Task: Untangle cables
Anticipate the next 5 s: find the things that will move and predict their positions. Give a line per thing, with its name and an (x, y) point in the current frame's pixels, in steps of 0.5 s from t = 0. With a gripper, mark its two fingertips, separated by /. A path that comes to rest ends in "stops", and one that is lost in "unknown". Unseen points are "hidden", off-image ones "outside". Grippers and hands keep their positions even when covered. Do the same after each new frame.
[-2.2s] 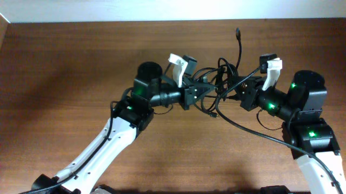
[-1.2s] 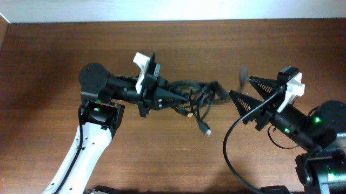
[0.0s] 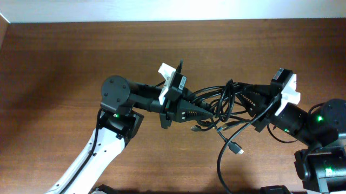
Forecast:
long black cable: (223, 109) (214, 108) (223, 99) (228, 96) (229, 97) (228, 96) (228, 89) (208, 81) (222, 84) (192, 78) (202, 87)
short black cable: (221, 106) (212, 106) (222, 98) (227, 95) (228, 96) (226, 96) (227, 89) (204, 74) (220, 82) (192, 70) (203, 79)
medium black cable: (220, 107) (211, 106) (221, 99) (226, 97) (227, 97) (227, 97) (227, 91) (205, 77) (220, 84) (196, 74) (207, 83)
robot's left gripper: (213, 113)/(213, 114) (202, 97)/(202, 99) (206, 78)/(211, 104) (204, 73)/(221, 91) (226, 88)/(229, 90) (217, 80)/(217, 80) (209, 82)/(209, 82) (191, 74)/(191, 74) (205, 72)/(205, 72) (153, 43)/(153, 43) (161, 45)/(161, 45)
robot's right gripper: (233, 87)/(234, 85) (232, 89)/(233, 89) (243, 82)/(244, 82) (258, 78)/(259, 78) (248, 87)/(248, 87) (248, 88)/(248, 88) (251, 79)/(252, 79) (255, 76)/(273, 75) (219, 99)/(231, 93) (228, 94)/(242, 88) (234, 99)/(256, 87)

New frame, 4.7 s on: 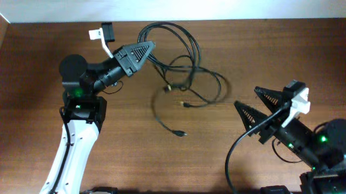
long black cable: (180, 75) (217, 95) (219, 102) (188, 100) (183, 112) (182, 112) (196, 103) (236, 89) (271, 90) (295, 100) (319, 110)
short black cable: (181, 66) (218, 88) (213, 95) (170, 87) (169, 96) (168, 96) (168, 93) stops
medium black cable: (187, 70) (221, 91) (215, 97) (173, 91) (174, 98) (174, 98) (175, 95) stops
robot's left gripper: (153, 44)/(153, 44) (204, 69)/(204, 69) (210, 77)/(210, 77) (138, 71)/(150, 68) (129, 78)/(150, 71) stops
robot's right gripper: (237, 101)/(254, 89) (229, 90)/(250, 83) (282, 85)/(314, 98) (258, 86)/(286, 95) (216, 102)/(235, 110) (192, 116)/(207, 119) (206, 89)/(206, 89) (268, 25)/(268, 25) outside outside outside

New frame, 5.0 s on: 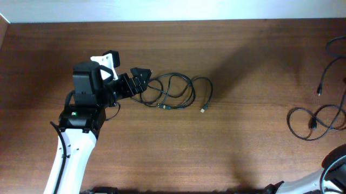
short black cable: (168, 92) (168, 92) (168, 92) (169, 90) (182, 81) (204, 62) (217, 58) (238, 58) (274, 54) (318, 69) (330, 65)
medium black cable: (176, 93) (176, 93) (176, 93) (178, 92) (190, 86) (210, 74) (219, 76) (212, 85) (191, 93) stops
robot's right gripper: outside (329, 92)/outside (229, 73)/(250, 75) (154, 83)/(171, 87) (184, 59)/(184, 59) (209, 34)/(209, 34) (248, 27)/(249, 27) (222, 21)/(223, 21) (333, 16)/(333, 16) outside outside

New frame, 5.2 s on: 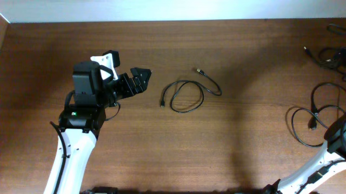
medium black cable: (191, 93) (191, 93) (191, 93) (187, 97) (251, 43) (272, 55) stops
robot's left gripper: (129, 78)/(150, 72) (129, 78)/(150, 71) (129, 78)/(150, 72) (129, 78)/(150, 72) (129, 78)/(150, 72) (129, 78)/(150, 72) (129, 78)/(150, 72) (129, 78)/(150, 72) (110, 87)/(137, 85) (104, 110)/(134, 115) (105, 116)/(134, 120)
robot's right gripper: (339, 48)/outside (274, 36)/(290, 38) (199, 89)/(212, 72) (193, 92)/(193, 92) (257, 37)/(257, 37) (263, 47)/(285, 53) (271, 49)/(308, 52) (272, 60)/(308, 65) stops

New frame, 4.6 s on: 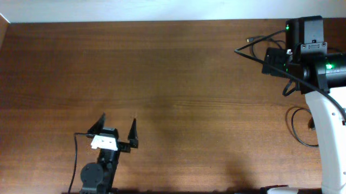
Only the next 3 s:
robot's right gripper: (272, 61)/(308, 66) (272, 61)/(308, 66) (277, 56)/(309, 69) (264, 103)/(286, 110) (247, 117)/(275, 116) (244, 118)/(273, 115) (244, 118)/(273, 115)

